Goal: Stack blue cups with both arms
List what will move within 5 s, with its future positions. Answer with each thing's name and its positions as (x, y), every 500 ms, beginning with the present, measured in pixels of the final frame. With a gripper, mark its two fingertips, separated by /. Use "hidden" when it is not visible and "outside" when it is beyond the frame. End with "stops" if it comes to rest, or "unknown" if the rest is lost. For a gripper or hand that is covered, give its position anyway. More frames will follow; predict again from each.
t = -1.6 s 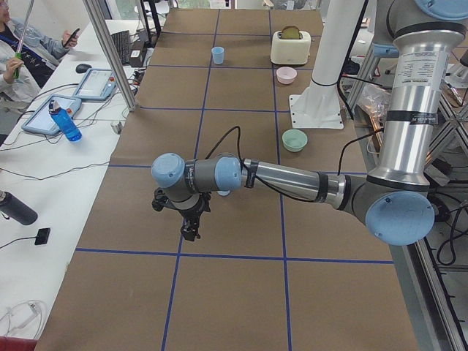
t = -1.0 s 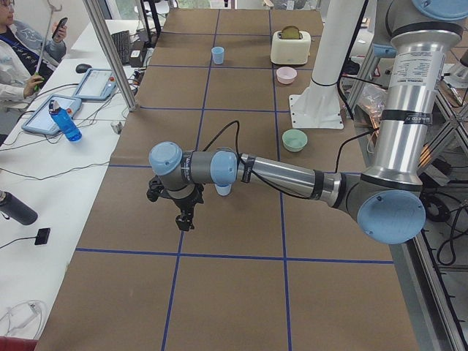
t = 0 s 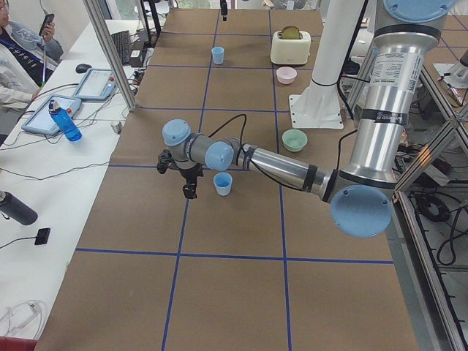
light blue cup: (223, 184) (223, 184) (223, 184) (223, 184) (222, 182) (216, 165) (211, 149) (212, 134) (216, 118) (219, 102) (227, 100)
robot's left gripper: (195, 197)/(201, 177) (211, 199)/(216, 179) (218, 197)/(222, 178) (223, 195)/(226, 182) (226, 191)/(227, 184) (225, 183)/(225, 183) (215, 162)/(215, 162) (208, 131)/(208, 131) (218, 113)/(218, 113) (222, 105)/(222, 104) (228, 102)/(228, 102)
robot's right gripper: (224, 19)/(222, 13) (223, 26)/(222, 20) (224, 28)/(222, 22) (223, 31)/(221, 25) (222, 33)/(220, 27) (221, 33)/(219, 27) (219, 35)/(218, 30) (218, 39)/(216, 33) (216, 42)/(214, 37) (214, 48)/(213, 43) (215, 49)/(214, 44)

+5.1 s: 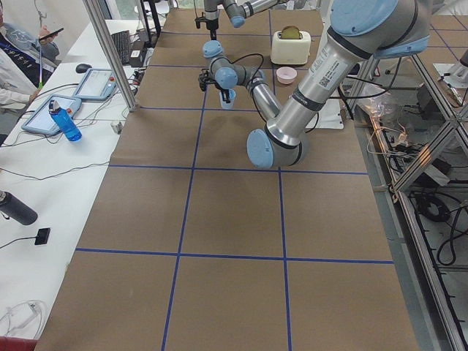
light blue cup: (218, 56) (218, 56) (218, 56) (218, 56) hidden hidden (218, 56) (215, 59) (212, 64) (216, 72) (220, 79)
robot's left gripper: (229, 102)/(229, 102) (230, 102)/(230, 102) (229, 102)/(229, 101) (229, 102)/(229, 102) (230, 103)/(230, 102) (230, 104)/(230, 99) (223, 104)/(223, 95) (214, 114)/(215, 103) (207, 129)/(212, 114) (203, 143)/(210, 128) (200, 153)/(208, 138)
robot's right gripper: (215, 49)/(214, 44) (214, 49)/(214, 46) (214, 49)/(214, 49) (214, 49)/(214, 49) (212, 47)/(212, 47) (209, 46)/(209, 46) (206, 46)/(206, 46) (205, 49)/(205, 48) (210, 56)/(210, 55) (213, 64)/(213, 63) (218, 71)/(218, 71)

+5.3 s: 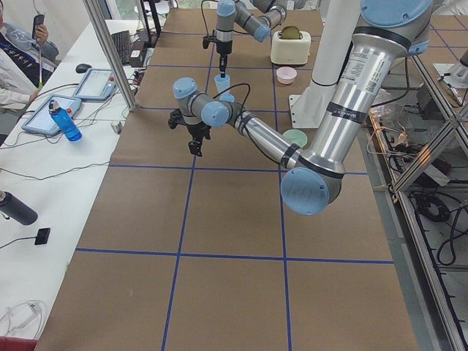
light blue cup: (222, 84) (226, 89) (227, 90) (227, 94) (227, 97) stops
robot's left gripper: (200, 156)/(208, 140) (200, 156)/(208, 141) (200, 156)/(208, 141) (200, 156)/(208, 141) (200, 156)/(208, 140) (197, 157)/(205, 141) (189, 160)/(199, 144) (180, 177)/(192, 160) (169, 203)/(183, 184) (166, 227)/(180, 205) (173, 240)/(186, 217)
robot's right gripper: (222, 77)/(222, 77) (225, 81)/(225, 81) (226, 82)/(226, 82) (226, 83)/(227, 83) (226, 84)/(227, 81) (222, 79)/(223, 71) (209, 59)/(211, 51) (201, 40)/(204, 33) (205, 17)/(208, 10) (218, 3)/outside (228, 1)/outside

